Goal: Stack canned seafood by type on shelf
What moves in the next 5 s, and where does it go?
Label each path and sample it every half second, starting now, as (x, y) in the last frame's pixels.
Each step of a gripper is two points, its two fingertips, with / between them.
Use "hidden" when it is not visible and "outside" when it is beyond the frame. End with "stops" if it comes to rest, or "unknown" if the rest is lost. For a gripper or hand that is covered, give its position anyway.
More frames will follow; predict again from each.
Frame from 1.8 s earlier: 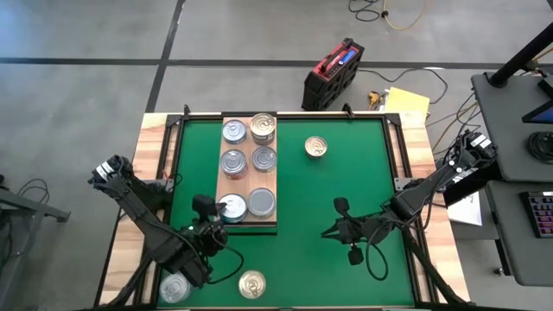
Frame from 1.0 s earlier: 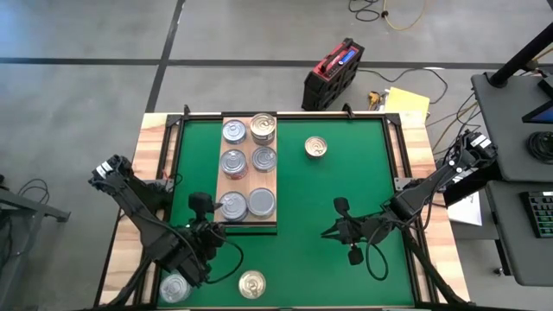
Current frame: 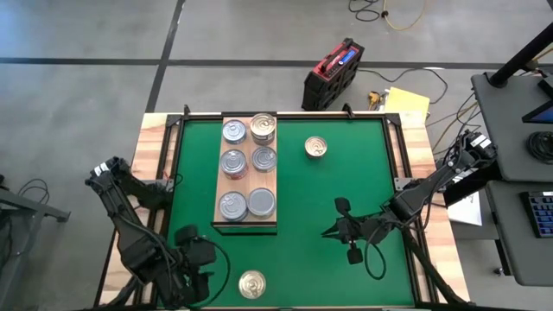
blue-label silver can: hidden hidden hidden hidden hidden (179, 287) (186, 285) (195, 282) (200, 281) stops
robot's left gripper: (211, 255)/(214, 272) (190, 278)/(197, 293) (179, 276)/(183, 283) (176, 285)/(176, 285) (179, 288)/(179, 288) (184, 290)/(184, 290) (196, 288)/(196, 288) (203, 282)/(203, 282) (192, 284)/(192, 284) outside (186, 291)/(186, 291)
robot's right gripper: (322, 236)/(322, 235) (322, 236)/(322, 235) (323, 235)/(323, 235) (323, 235)/(323, 235) (323, 235)/(323, 235) (324, 235)/(324, 235) (324, 235)/(324, 235) (325, 237)/(325, 237) (318, 246)/(318, 246) (303, 271)/(303, 271) (291, 290)/(291, 290)

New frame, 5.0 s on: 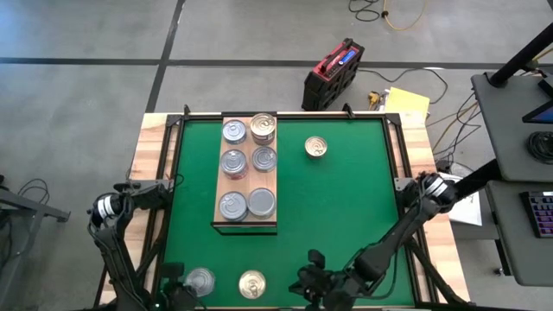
robot's left gripper: (186, 291)/(186, 291) (187, 281)/(187, 281) (201, 278)/(201, 278) (200, 283)/(200, 283) (199, 286)/(199, 286) (200, 281)/(200, 281) (211, 291)/(211, 291) (226, 296)/(226, 296) (213, 272)/(213, 272) (205, 265)/(206, 266) (200, 267)/(205, 272)
robot's right gripper: (291, 290)/(291, 290) (290, 297)/(290, 296) (289, 293)/(289, 292) (278, 281)/(278, 281) (261, 277)/(261, 276) (255, 278)/(255, 277) (283, 263)/(283, 263) (296, 258)/(296, 257) (306, 251)/(306, 251) (319, 246)/(319, 245) (318, 245)/(318, 245)

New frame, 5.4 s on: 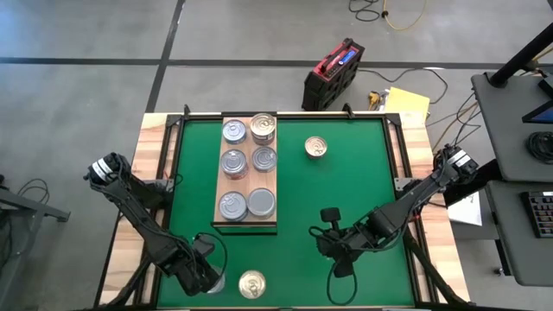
robot's left gripper: (199, 265)/(204, 270) (205, 268)/(207, 271) (208, 268)/(208, 268) (208, 266)/(208, 266) (206, 263)/(206, 263) (214, 267)/(214, 268) (205, 266)/(211, 272) stops

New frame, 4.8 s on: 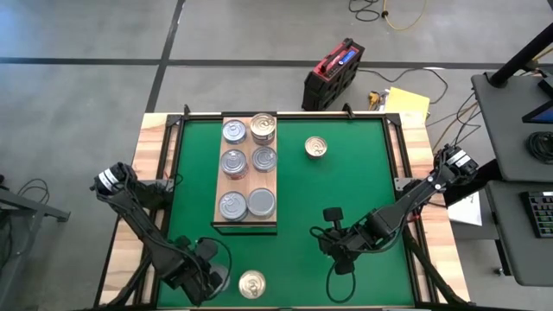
robot's left gripper: (204, 265)/(204, 265) (209, 271)/(209, 271) (196, 285)/(196, 285) (193, 285)/(193, 285) (204, 282)/(204, 282) (203, 282)/(203, 282) (215, 269)/(215, 269) (212, 271)/(212, 271) (209, 269)/(209, 269) (203, 266)/(203, 266) (200, 265)/(200, 265)
robot's right gripper: (321, 243)/(321, 242) (312, 254)/(311, 253) (301, 257)/(301, 257) stops

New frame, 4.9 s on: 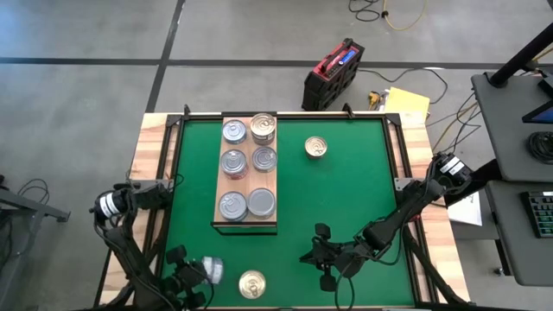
blue-label silver can: (215, 270) (215, 262) stops
blue-label silver can: (206, 269) (202, 263) (202, 257) stops
robot's left gripper: (201, 267)/(201, 267) (196, 263)/(196, 263) (197, 263)/(197, 263) (195, 263)/(195, 263) (200, 267)/(200, 267) (201, 266)/(201, 268) (200, 264)/(200, 264) (198, 259)/(198, 259) (197, 259)/(197, 259) (201, 257)/(201, 257) (209, 251)/(205, 258)
robot's right gripper: (300, 260)/(300, 260) (300, 260)/(300, 260) (300, 260)/(300, 260) (300, 260)/(300, 260) (300, 260)/(300, 260) (300, 261)/(300, 260) (300, 261)/(300, 260) (300, 260)/(300, 260) (298, 257)/(298, 256) (295, 247)/(295, 247) (296, 246)/(296, 246)

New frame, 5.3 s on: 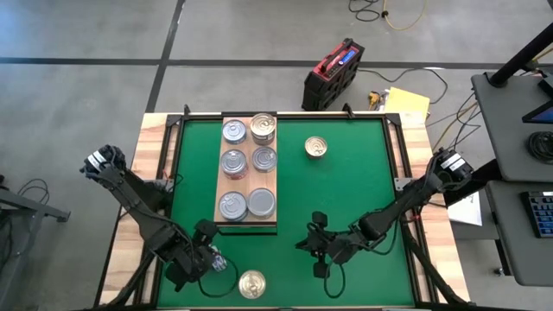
blue-label silver can: (202, 257) (202, 257) (203, 258) (203, 258) (203, 258) (203, 258) (204, 259) (205, 260) (206, 261) (222, 261) (234, 217)
robot's left gripper: (208, 249)/(199, 262) (207, 247)/(199, 259) (201, 253)/(193, 266) (203, 250)/(195, 262) (204, 250)/(196, 261) (206, 251)/(197, 263) (205, 250)/(197, 262) (204, 253)/(198, 260) (202, 255)/(198, 263) (219, 255)/(215, 265) (230, 215)/(231, 226)
robot's right gripper: (296, 246)/(296, 246) (296, 246)/(296, 246) (296, 246)/(296, 246) (296, 246)/(296, 245) (296, 246)/(296, 245) (296, 246)/(296, 245) (296, 246)/(296, 245) (296, 246)/(296, 245) (296, 246)/(296, 245) (296, 245)/(296, 244) (294, 225)/(294, 224)

